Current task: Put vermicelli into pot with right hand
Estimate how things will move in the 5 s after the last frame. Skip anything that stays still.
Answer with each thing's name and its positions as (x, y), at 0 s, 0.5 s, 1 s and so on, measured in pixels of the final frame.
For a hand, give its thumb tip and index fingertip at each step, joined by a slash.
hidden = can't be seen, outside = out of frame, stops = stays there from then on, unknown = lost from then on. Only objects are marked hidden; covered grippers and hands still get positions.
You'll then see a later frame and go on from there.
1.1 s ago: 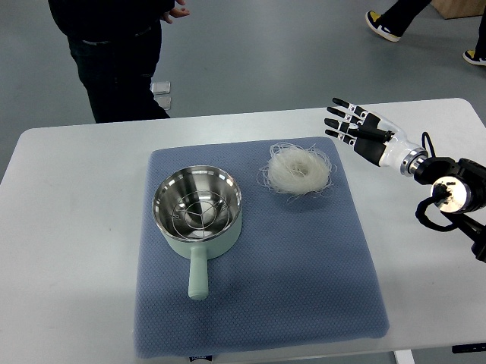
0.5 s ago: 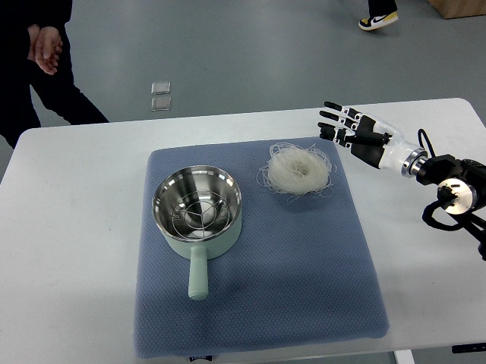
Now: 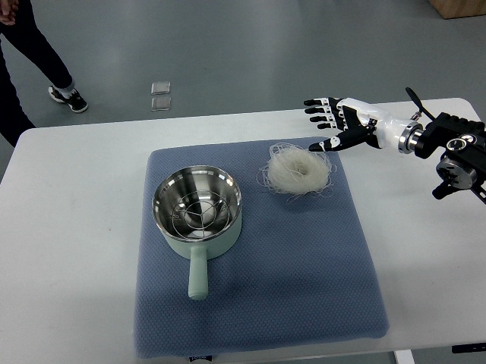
white vermicelli nest: (298, 171) (298, 171) (296, 173) (294, 176) (292, 178) (290, 180) (289, 140) (222, 141) (203, 182) (197, 199) (199, 199)
right hand (black and white robot hand): (310, 148)/(305, 102) (309, 171)/(289, 124) (305, 176)/(288, 136) (300, 182)/(287, 148) (296, 187)/(286, 159) (290, 179)/(283, 161) (289, 135)/(285, 115) (224, 132)/(213, 114) (212, 170)/(182, 129) (236, 164)/(205, 113) (274, 136)/(252, 84)

